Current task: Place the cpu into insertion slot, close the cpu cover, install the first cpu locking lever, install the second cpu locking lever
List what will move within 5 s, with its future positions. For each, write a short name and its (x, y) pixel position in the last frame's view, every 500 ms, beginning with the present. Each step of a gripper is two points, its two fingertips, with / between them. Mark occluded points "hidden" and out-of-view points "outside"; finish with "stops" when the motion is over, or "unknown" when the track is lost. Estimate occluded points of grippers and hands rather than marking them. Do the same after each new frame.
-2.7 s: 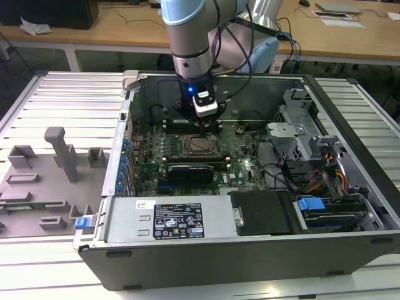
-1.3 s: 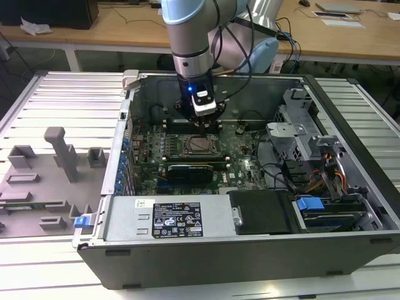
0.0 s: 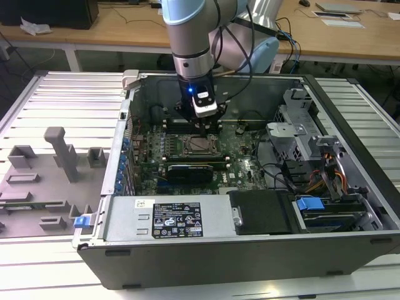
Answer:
gripper: (205, 135)/(205, 135) (206, 137)/(205, 137) (206, 142)/(206, 142) (206, 144)/(206, 144) (207, 139)/(207, 139) (207, 136)/(206, 136) (202, 138)/(201, 138) stops

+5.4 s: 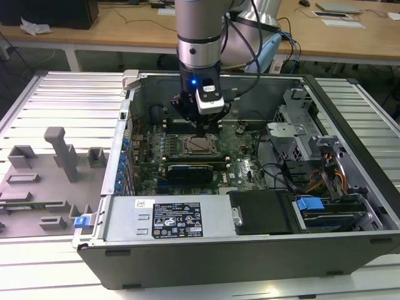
metal CPU locking lever: (198, 146) (198, 147) (198, 147) (198, 149) (197, 150) (197, 152) stops
gripper: (202, 137)/(202, 137) (202, 146)/(202, 146) (201, 149)/(201, 149) (199, 151)/(199, 151) (195, 152)/(195, 152) (192, 155)/(192, 155) (191, 154)/(190, 154) (188, 155)/(188, 155) (186, 155)/(186, 155) stops

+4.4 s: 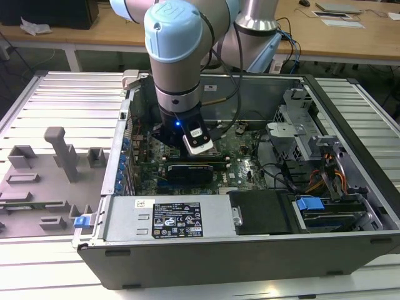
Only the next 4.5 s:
gripper: (185, 155)/(185, 155) (184, 155)/(184, 155) (184, 155)/(184, 155) (185, 151)/(185, 151) (191, 152)/(191, 152) (197, 153)/(197, 153) (198, 148)/(198, 148) (200, 146)/(200, 146) (201, 139)/(201, 139) (201, 139)/(201, 139)

